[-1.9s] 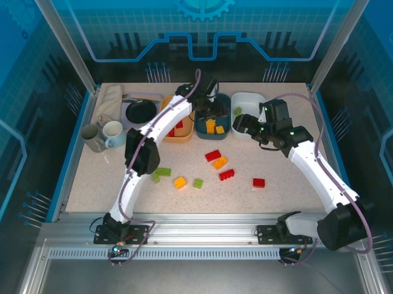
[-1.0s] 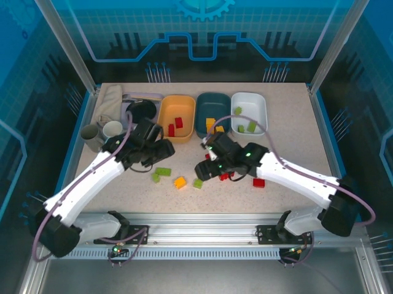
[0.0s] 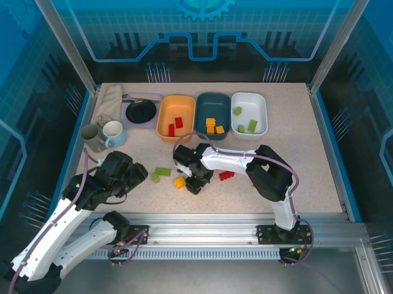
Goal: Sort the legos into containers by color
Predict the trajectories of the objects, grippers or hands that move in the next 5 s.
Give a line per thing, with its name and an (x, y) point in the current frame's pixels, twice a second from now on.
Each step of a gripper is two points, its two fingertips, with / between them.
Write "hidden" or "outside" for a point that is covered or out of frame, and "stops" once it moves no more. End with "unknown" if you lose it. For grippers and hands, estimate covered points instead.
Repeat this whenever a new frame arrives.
long red lego brick: (227, 175) (227, 175) (227, 175) (227, 175) (227, 175) (227, 175) (227, 175) (216, 165) (197, 148) (179, 132) (179, 132)
robot's left gripper: (130, 183)/(143, 173) (140, 177)/(154, 168) (178, 148)/(191, 141) (198, 136)/(212, 131) (206, 143)/(220, 141) (220, 165)/(232, 170) (222, 169)/(232, 175) (224, 175)/(229, 179) (222, 163)/(225, 164) (178, 129)/(182, 129) (178, 129)/(181, 129)
robot's right gripper: (196, 190)/(203, 182) (200, 176)/(205, 172) (240, 123)/(246, 123) (238, 118)/(244, 119) (237, 114)/(249, 116) (250, 137)/(265, 143) (255, 168)/(271, 178) (255, 170)/(270, 181) (252, 165)/(267, 173) (211, 148)/(226, 150) (203, 139)/(218, 141)

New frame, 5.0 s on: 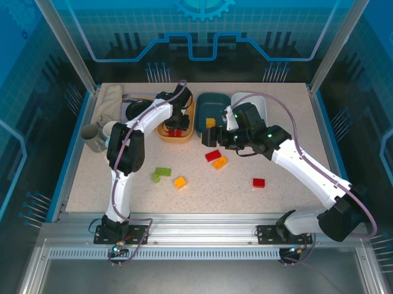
long green lego brick: (163, 171) (163, 171) (163, 171) (163, 171) (163, 171) hidden hidden hidden hidden (247, 112) (248, 112)
robot's left gripper: (178, 129)/(181, 129) (175, 130)/(184, 131) (154, 130)/(169, 126) (124, 173)/(138, 160) (118, 180)/(132, 167) (119, 180)/(132, 167) (120, 179)/(133, 166) (140, 172)/(152, 161) (178, 139)/(190, 130) (190, 125)/(202, 116) (190, 126)/(202, 118)
robot's right gripper: (203, 139)/(218, 141) (202, 142)/(218, 144) (183, 167)/(198, 159) (171, 180)/(181, 166) (168, 182)/(177, 167) (163, 175)/(172, 164) (166, 171)/(171, 165) (181, 148)/(186, 144) (240, 114)/(247, 115) (244, 111)/(250, 113) (242, 111)/(253, 113)

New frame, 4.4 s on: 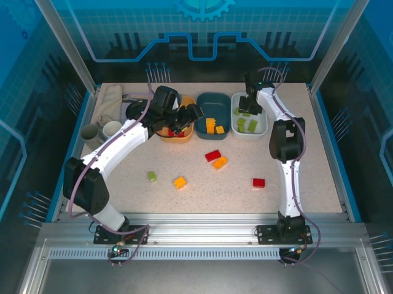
wide red lego brick: (213, 156) (213, 156) (213, 156) (213, 156) (213, 156) (213, 156) (213, 156) (213, 156) (213, 157) (197, 136) (188, 126)
robot's left gripper: (189, 125)/(201, 116) (190, 125)/(202, 117) (187, 131)/(200, 123) (194, 141)/(209, 139) (200, 155)/(221, 149) (203, 157)/(221, 149) (203, 159)/(218, 153) (204, 160)/(219, 154) (206, 159)/(218, 154) (189, 138)/(201, 132) (169, 111)/(179, 105)
robot's right gripper: (243, 112)/(249, 113) (243, 111)/(253, 114) (237, 87)/(250, 90) (232, 136)/(247, 137) (238, 160)/(258, 164) (236, 166)/(257, 167) (237, 165)/(257, 167) (236, 164)/(256, 166) (236, 164)/(256, 166) (229, 159)/(246, 160) (207, 130)/(224, 132)

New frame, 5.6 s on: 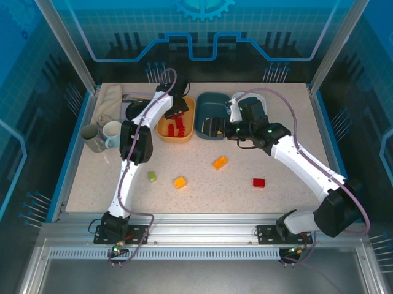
small green lego brick: (152, 176) (152, 176) (152, 176) hidden hidden hidden hidden hidden (247, 105) (241, 103) (240, 104)
robot's left gripper: (170, 116)/(181, 111) (166, 113)/(181, 107) (131, 138)/(149, 125) (102, 196)/(120, 180) (101, 199)/(120, 183) (104, 199)/(123, 184) (142, 175)/(157, 163) (187, 137)/(202, 127) (201, 128)/(217, 120) stops
robot's right gripper: (204, 128)/(221, 130) (203, 129)/(220, 130) (170, 172)/(188, 164) (147, 185)/(163, 177) (150, 184)/(161, 179) (152, 178)/(157, 175) (180, 140)/(185, 139) (244, 110)/(248, 111) (248, 108)/(252, 110) (242, 104)/(246, 106) (237, 101)/(246, 106)

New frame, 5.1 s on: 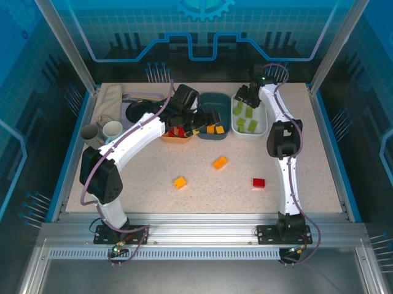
short red lego brick: (259, 183) (259, 183) (259, 183) (259, 183) hidden hidden hidden hidden (182, 108) (185, 108) (189, 109)
robot's left gripper: (202, 130)/(218, 122) (207, 147)/(225, 146) (237, 174)/(256, 179) (246, 180)/(267, 184) (248, 181)/(264, 185) (248, 182)/(259, 184) (239, 170)/(249, 171) (194, 126)/(204, 124) (178, 107)/(186, 102) (179, 110)/(189, 104) (175, 103)/(187, 95)
robot's right gripper: (238, 100)/(247, 104) (245, 111)/(258, 116) (258, 138)/(278, 146) (267, 149)/(287, 155) (269, 152)/(288, 158) (271, 152)/(291, 159) (267, 149)/(286, 155) (238, 138)/(255, 141) (205, 134)/(222, 137) (201, 125)/(217, 129) (208, 138)/(226, 142)

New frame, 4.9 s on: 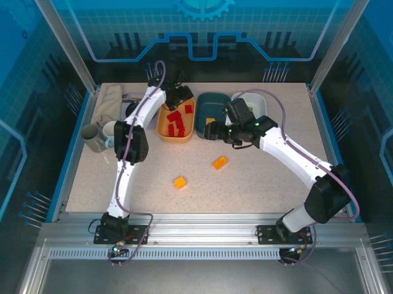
long orange lego brick: (220, 162) (220, 162) (220, 162) (219, 158) (218, 137) (220, 128) (221, 119) stops
robot's left gripper: (177, 106)/(189, 98) (170, 134)/(188, 124) (158, 164)/(175, 155) (157, 165)/(174, 155) (165, 147)/(183, 137) (171, 130)/(187, 118) (171, 130)/(187, 118) (151, 142)/(169, 130) (123, 177)/(143, 164) (122, 182)/(141, 168) (127, 182)/(146, 169)
robot's right gripper: (208, 134)/(225, 138) (213, 155)/(230, 163) (215, 161)/(227, 169) (217, 161)/(222, 165) (214, 128)/(220, 130) (217, 117)/(223, 118) (214, 118)/(224, 120) (202, 118)/(217, 118) (173, 184)/(190, 170) (176, 190)/(189, 178) (178, 184)/(184, 179)

